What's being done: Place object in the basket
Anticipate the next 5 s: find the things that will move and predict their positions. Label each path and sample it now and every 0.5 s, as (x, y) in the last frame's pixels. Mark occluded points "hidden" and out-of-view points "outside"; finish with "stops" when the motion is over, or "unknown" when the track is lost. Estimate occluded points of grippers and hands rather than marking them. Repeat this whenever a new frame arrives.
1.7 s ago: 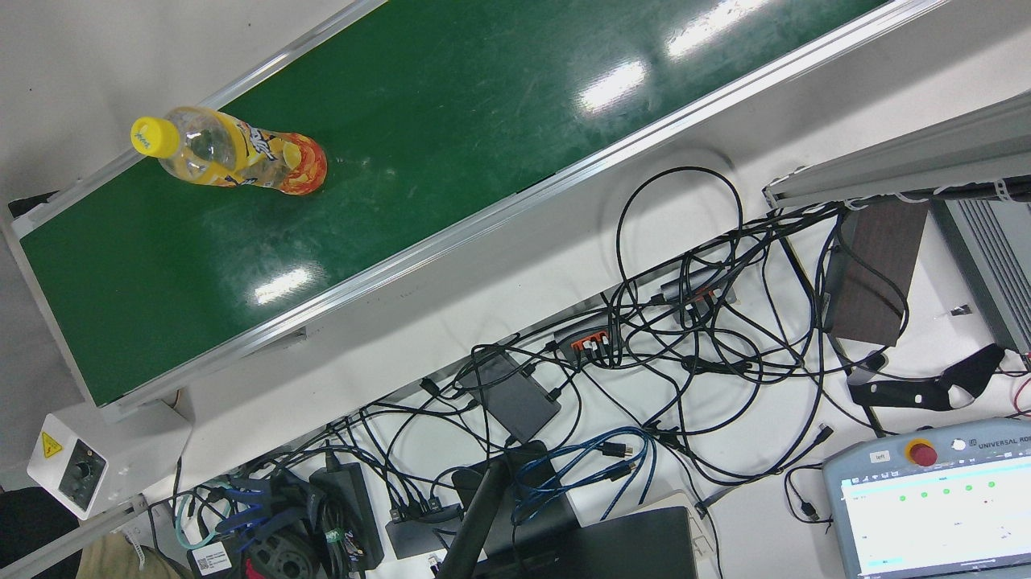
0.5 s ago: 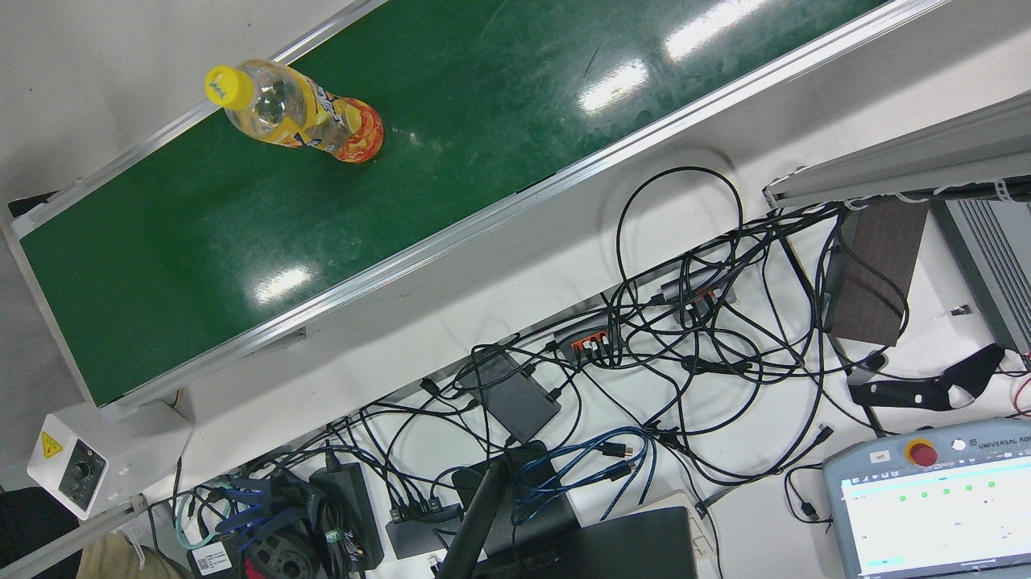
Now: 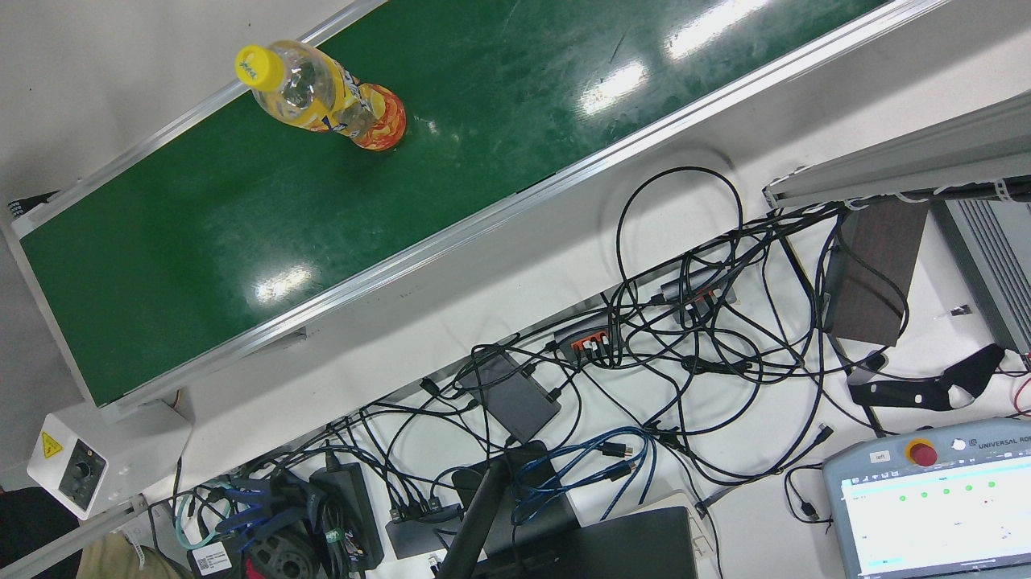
iced tea bottle with yellow cap: (319, 95) (349, 76) (380, 58) (412, 41) (444, 24) (479, 17) (514, 11) (549, 4) hidden hidden hidden

